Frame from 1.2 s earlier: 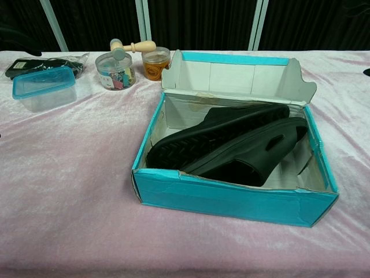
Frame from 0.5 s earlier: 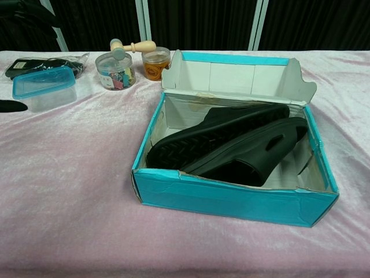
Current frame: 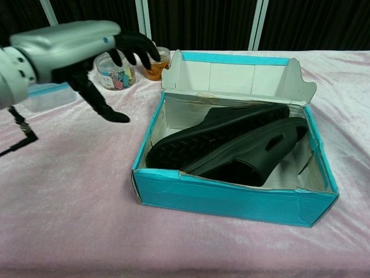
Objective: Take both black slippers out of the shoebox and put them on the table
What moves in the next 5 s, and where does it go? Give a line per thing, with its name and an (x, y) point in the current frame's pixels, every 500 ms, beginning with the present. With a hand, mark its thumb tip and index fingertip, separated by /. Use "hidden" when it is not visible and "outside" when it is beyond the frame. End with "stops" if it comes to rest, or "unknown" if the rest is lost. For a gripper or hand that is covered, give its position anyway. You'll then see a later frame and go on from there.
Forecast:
black slipper: (216, 134) (216, 134) (218, 135) (221, 136) (227, 125) (223, 86) (154, 51) (42, 77) (8, 119) (5, 123) (3, 124)
left robot hand: (129, 120)/(159, 60) (183, 140)/(207, 89) (197, 142)/(220, 96) (213, 145)/(233, 104) (219, 133)/(230, 97) (214, 90)/(217, 51) (156, 47)/(157, 9) (65, 66)/(73, 31) (39, 95)/(45, 38) (27, 85)/(23, 6) outside
right robot hand: outside outside outside outside outside outside outside outside outside (322, 126)/(282, 46) (275, 162)/(227, 101)

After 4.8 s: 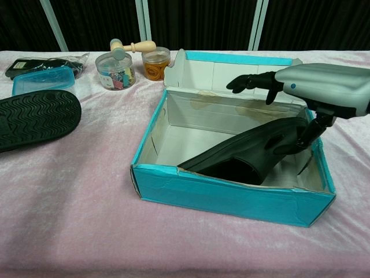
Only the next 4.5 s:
black slipper: (242, 155) (242, 156) (239, 142) (246, 98) (324, 43) (361, 72) (366, 90) (356, 101) (306, 108) (306, 109)
turquoise shoebox: (234, 141) (234, 141) (238, 143) (239, 144) (239, 144) (241, 143) (241, 143) (240, 143) (192, 130) (192, 130)
right robot hand: (273, 151)/(227, 87) (277, 177)/(227, 122) (270, 156)/(238, 114) (281, 113)/(263, 67) outside outside outside outside (346, 95)/(320, 45) outside

